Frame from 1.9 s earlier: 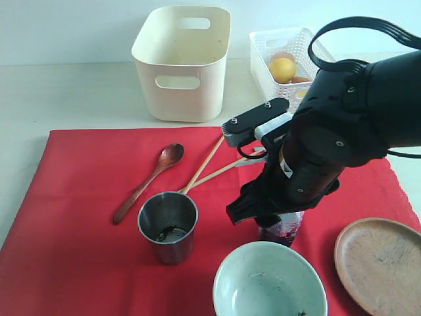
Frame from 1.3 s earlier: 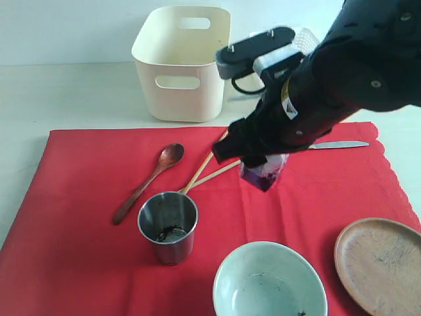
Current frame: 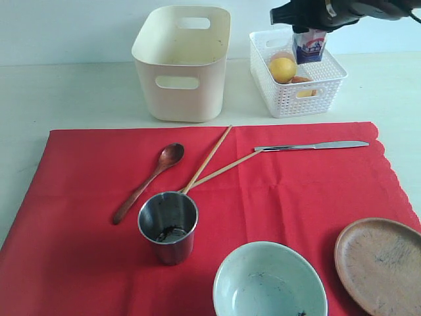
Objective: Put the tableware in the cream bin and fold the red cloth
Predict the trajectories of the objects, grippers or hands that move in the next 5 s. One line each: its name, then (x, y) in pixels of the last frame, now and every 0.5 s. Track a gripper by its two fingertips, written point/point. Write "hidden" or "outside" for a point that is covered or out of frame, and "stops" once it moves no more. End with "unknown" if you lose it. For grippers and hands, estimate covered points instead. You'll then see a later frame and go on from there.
small milk carton: (309, 45) (286, 57) (284, 65) (287, 68) (290, 72) (292, 74) (292, 74) hidden hidden hidden hidden
steel cup: (168, 227) (168, 227) (168, 227) (168, 227) (168, 227) (168, 227) (168, 227) (168, 227) (168, 227) (164, 224) (156, 180)
robot's right gripper: (292, 18)/(324, 12) (273, 30)/(301, 28) (271, 40)/(299, 38) (269, 13)/(309, 9) outside (247, 90)/(247, 90) (213, 123)/(213, 123) (185, 173)/(198, 165) (161, 212)/(195, 187) (180, 214)/(187, 209) (170, 163)/(172, 161)

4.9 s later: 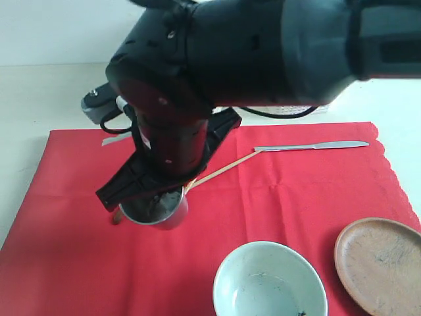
steel cup: (155, 199) (162, 105) (170, 15) (183, 46) (185, 56) stops
robot's right gripper: (173, 180)/(175, 178) (183, 88)/(185, 87) (188, 4)/(190, 4) (184, 39)/(192, 37) (177, 32)/(205, 27) (230, 2)/outside (259, 52)/(260, 52) (270, 176)/(270, 176) (289, 236)/(293, 235) (269, 247)/(300, 231) (267, 266)/(298, 247)

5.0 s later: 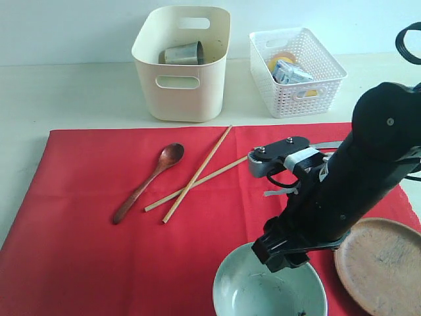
pale green bowl: (270, 290) (242, 241) (214, 193) (185, 141) (153, 71) (146, 25) (167, 23) (168, 31) stops
robot's right gripper: (267, 266)/(298, 247) (277, 255)/(283, 251) (256, 233)/(259, 232) (224, 112)/(226, 111) (182, 31)/(185, 31) (172, 21)/(175, 22) (199, 27)/(202, 28) stops

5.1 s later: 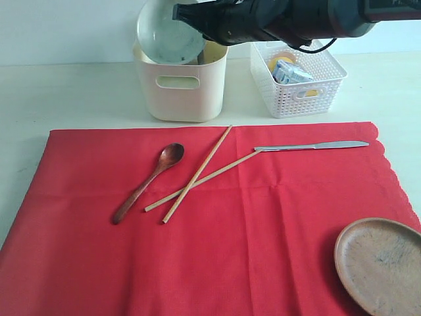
pale green bowl: (171, 30) (187, 76) stops
brown wooden plate: (388, 269) (388, 269) (388, 269) (387, 269) (375, 261) (364, 253) (349, 244) (301, 216) (308, 199) (312, 196) (310, 195)
robot's right gripper: (199, 26)/(207, 28) (183, 1)/(223, 8) outside (401, 147)/(402, 147) (415, 217)/outside (399, 236)/outside (395, 245)/(403, 245) (346, 208)/(349, 209) (352, 194)/(355, 194) (354, 192)/(359, 194) (340, 188)/(360, 195)

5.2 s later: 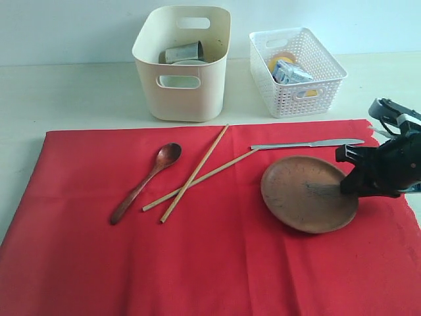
brown wooden plate: (309, 194) (310, 161) (263, 100) (216, 38) (193, 44) (189, 75) stops
wooden chopstick: (195, 173) (195, 173) (195, 173) (195, 173) (195, 173) (195, 173) (195, 173) (195, 173) (198, 175) (211, 183) (205, 166)
wooden chopstick: (201, 180) (201, 180) (201, 180) (201, 180) (201, 180) (201, 180) (201, 180) (201, 180) (202, 181) (209, 187) (202, 168)
robot's right gripper: (342, 190)/(351, 193) (349, 151)/(353, 153) (331, 79)/(334, 82) (268, 21)/(271, 24) (228, 19)/(240, 32) outside/(240, 19) (213, 71)/(231, 64) (190, 183)/(188, 153) (184, 204)/(179, 176) (186, 196)/(185, 192) (180, 179)/(179, 175)

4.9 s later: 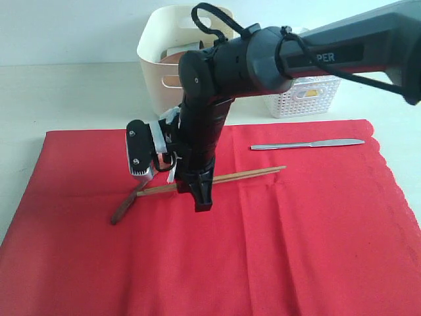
wooden chopstick: (212, 180) (178, 110) (166, 44) (174, 43) (184, 56) stops
wooden chopstick: (209, 182) (174, 111) (164, 44) (162, 43) (161, 55) stops
robot's right gripper: (183, 188)/(182, 184) (157, 126)/(157, 122) outside outside outside (265, 62)/(288, 44) (281, 111)/(299, 91) (290, 142)/(301, 123) (297, 146)/(306, 126) (299, 150)/(302, 142) (298, 150)/(298, 150)

